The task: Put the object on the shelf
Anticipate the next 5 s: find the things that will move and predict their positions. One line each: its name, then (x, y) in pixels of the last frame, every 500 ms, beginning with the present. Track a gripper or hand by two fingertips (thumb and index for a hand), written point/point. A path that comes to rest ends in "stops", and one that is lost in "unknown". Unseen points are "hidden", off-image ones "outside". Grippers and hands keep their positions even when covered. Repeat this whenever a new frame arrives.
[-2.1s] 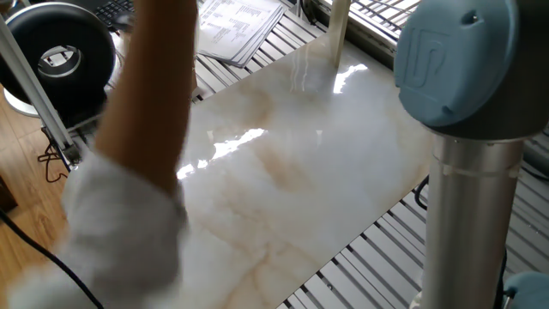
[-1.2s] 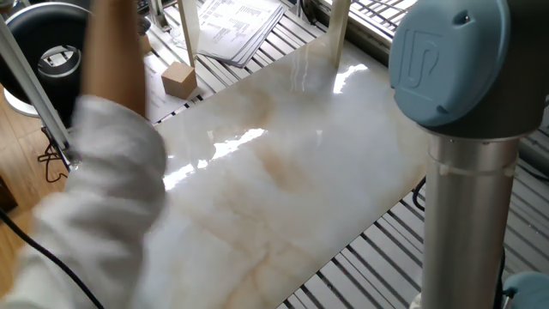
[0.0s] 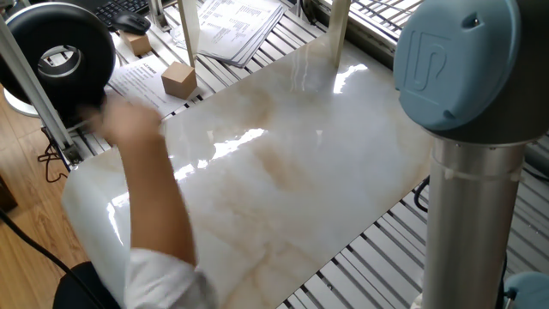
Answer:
human hand: (84, 114)/(103, 101) (99, 112)/(108, 97) (117, 155)/(127, 136) (112, 154)/(123, 136) (106, 147)/(120, 130) (90, 119)/(112, 101) (75, 92)/(104, 72) (82, 110)/(107, 89) (91, 132)/(111, 110) (105, 154)/(122, 134) (119, 193)/(131, 175)

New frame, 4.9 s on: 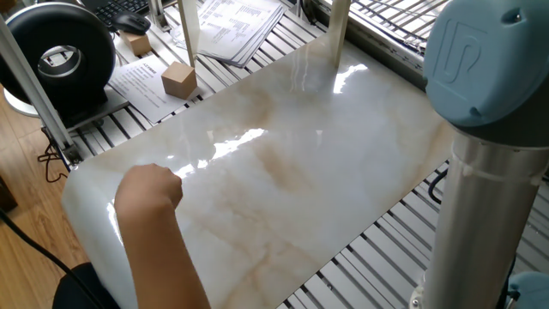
human hand: (120, 189)/(133, 171) (113, 209)/(125, 190) (135, 205)/(148, 203) stops

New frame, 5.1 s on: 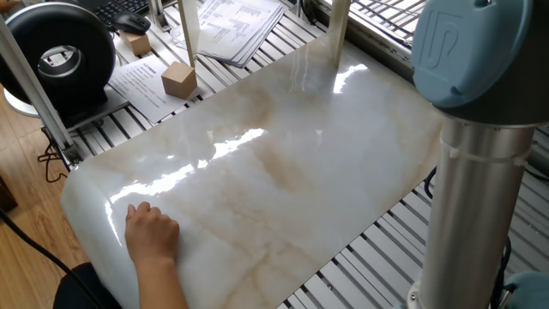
translucent yellowish shelf: (264, 17) (264, 17) (264, 17) (264, 17) (264, 17) (264, 17) (264, 17) (264, 17) (264, 17) (272, 21) (285, 27)
human hand: (131, 205)/(144, 203) (131, 205)/(144, 203) (131, 205)/(144, 203) (131, 205)/(144, 203) (132, 205)/(144, 203) (133, 207)/(145, 203) (148, 167)/(160, 160) (165, 105)/(178, 96) outside outside outside
gripper: outside outside outside outside outside outside outside outside (298, 14)/(298, 14) (306, 28)/(307, 28) (327, 44)/(327, 43)

